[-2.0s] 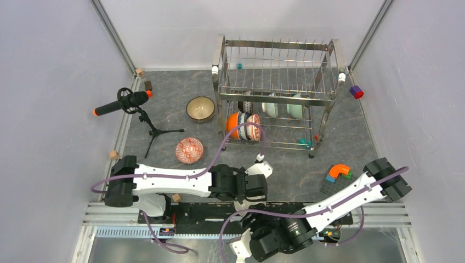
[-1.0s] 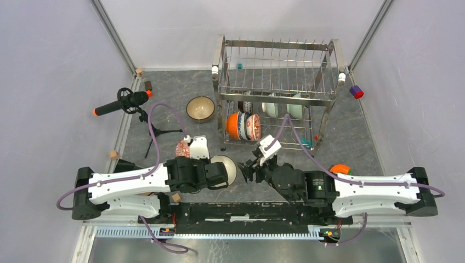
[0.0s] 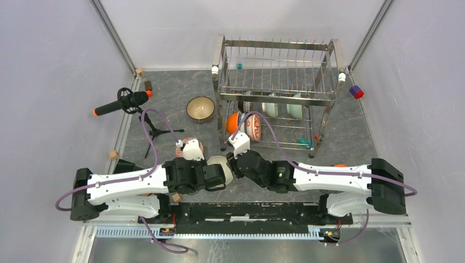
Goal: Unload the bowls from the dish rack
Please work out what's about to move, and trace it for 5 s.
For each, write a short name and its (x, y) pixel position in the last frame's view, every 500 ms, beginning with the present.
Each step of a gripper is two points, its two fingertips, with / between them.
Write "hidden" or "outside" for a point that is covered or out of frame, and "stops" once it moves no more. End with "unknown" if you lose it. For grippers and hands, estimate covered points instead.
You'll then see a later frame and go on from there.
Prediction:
cream bowl: (219, 171) (224, 171) (229, 174) (231, 175) (229, 179) (211, 183) (201, 179) (198, 178) (196, 177) stops
robot's left gripper: (206, 174)/(206, 174) (210, 173)/(210, 173) (209, 173)/(217, 172) (215, 176)/(218, 175) (215, 178)/(215, 178) (195, 183)/(195, 183) (186, 182)/(186, 182) (183, 182)/(183, 182) (180, 183)/(186, 180) (179, 183)/(192, 176) (191, 148)/(211, 147)
robot's right gripper: (228, 162)/(234, 157) (234, 159)/(234, 159) (239, 162)/(239, 162) (241, 162)/(241, 162) (236, 167)/(246, 158) (255, 176)/(267, 164) (255, 176)/(269, 166) (255, 178)/(268, 168) (256, 178)/(269, 168) (257, 178)/(271, 168) (260, 169)/(273, 158)

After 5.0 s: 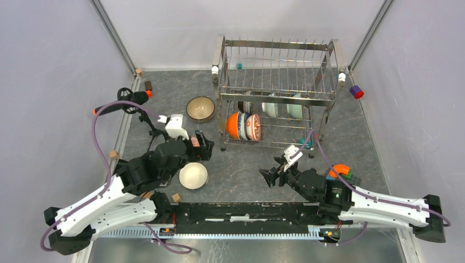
robot's left gripper: (192, 142)/(213, 142) (206, 121)/(227, 125) (211, 124)/(228, 126) (212, 127)/(227, 128) (214, 128)/(228, 130) (215, 130)/(228, 131) stops
robot's right gripper: (260, 169)/(273, 158) (261, 166)/(274, 157) (258, 143)/(271, 140) (258, 131)/(266, 129) (250, 129)/(257, 129) (247, 130)/(251, 129) (249, 126)/(250, 126) (253, 126)/(253, 126) (256, 129)/(256, 129) (260, 128)/(260, 128) (262, 128)/(262, 128)

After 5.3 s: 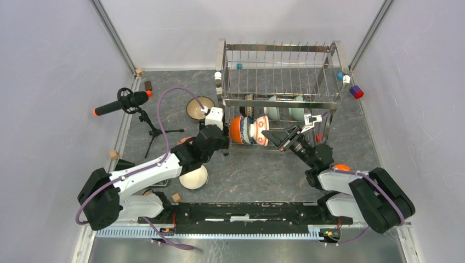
orange and white floral bowl: (260, 131) (264, 139) (270, 142) (264, 152) (260, 163) (257, 174) (254, 185) (252, 192) (251, 193) stops
robot's left gripper: (214, 131)/(228, 134) (211, 132)/(230, 135) (199, 134)/(220, 136) (191, 143)/(212, 142) (185, 149)/(204, 148) (210, 164)/(231, 170) (221, 170)/(241, 179) (228, 178)/(244, 188) (231, 182)/(242, 190) (235, 186)/(240, 190) (238, 188)/(239, 188)
robot's right gripper: (263, 130)/(263, 130) (267, 140)/(267, 140) (270, 150)/(270, 150) (261, 161)/(261, 160) (253, 177)/(253, 177) (253, 189)/(253, 189) (253, 200)/(253, 200) (252, 206)/(251, 206) (251, 207)/(251, 207) stops

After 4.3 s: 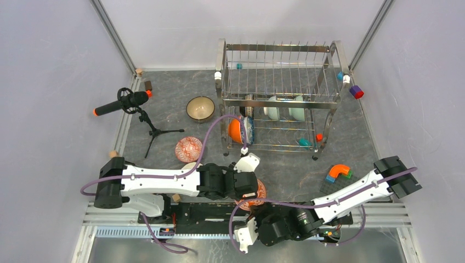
orange and white floral bowl: (251, 195) (251, 196) (246, 194) (242, 190) (236, 184) (236, 183) (236, 183) (236, 183) (240, 185) stops
robot's left gripper: (233, 184)/(241, 190) (236, 188)/(238, 189) (237, 188)/(238, 189) (227, 184)/(228, 184) (221, 184)/(222, 184) (221, 183)/(222, 183) (221, 183)/(222, 183) (221, 183)/(222, 183) (222, 183)/(226, 182) (222, 184)/(229, 183) (227, 188)/(232, 189)
robot's right gripper: (251, 207)/(251, 207) (250, 209)/(250, 209) (250, 215)/(247, 204) (243, 199)/(251, 182) (252, 173)/(262, 166) (247, 176)/(255, 171) (246, 177)/(248, 176) (245, 178)/(247, 177) (250, 177)/(250, 177) stops

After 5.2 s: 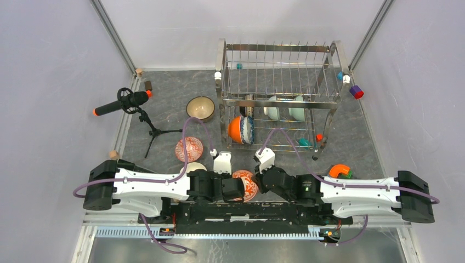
orange and white floral bowl: (243, 186) (242, 185) (239, 182) (233, 176) (213, 157) (197, 147) (190, 144) (190, 145) (191, 146) stops
robot's left gripper: (229, 188)/(230, 188) (226, 188)/(231, 188) (228, 184)/(228, 184) (218, 176)/(218, 176) (193, 157)/(193, 157) (181, 150)/(181, 150) (177, 153)/(177, 153) (181, 155)/(181, 155) (181, 156)/(184, 154) (179, 157)/(186, 151) (175, 158)/(182, 152)
robot's right gripper: (253, 176)/(253, 176) (252, 175)/(252, 175) (251, 176)/(251, 175) (241, 179)/(254, 168) (245, 179)/(260, 165) (245, 186)/(259, 171) stops

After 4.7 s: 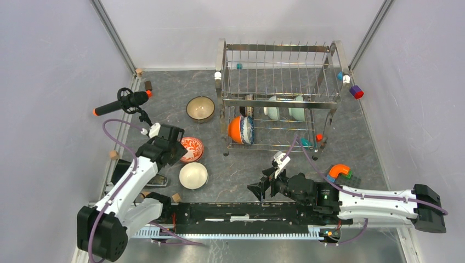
robot's left gripper: (177, 157)/(184, 152) (173, 157)/(179, 153) (176, 157)/(177, 156) (177, 156)/(177, 156) (173, 151)/(180, 146) (179, 132)/(190, 127) (189, 122)/(208, 120) (201, 124)/(218, 127) (204, 125)/(220, 129) stops
robot's right gripper: (248, 185)/(261, 172) (248, 185)/(262, 172) (248, 185)/(262, 171) (249, 185)/(262, 171) (252, 183)/(266, 170) (256, 163)/(275, 151) (254, 147)/(272, 139) (249, 137)/(260, 132) (243, 134)/(250, 131) (243, 135)/(245, 134) (244, 131)/(244, 131)

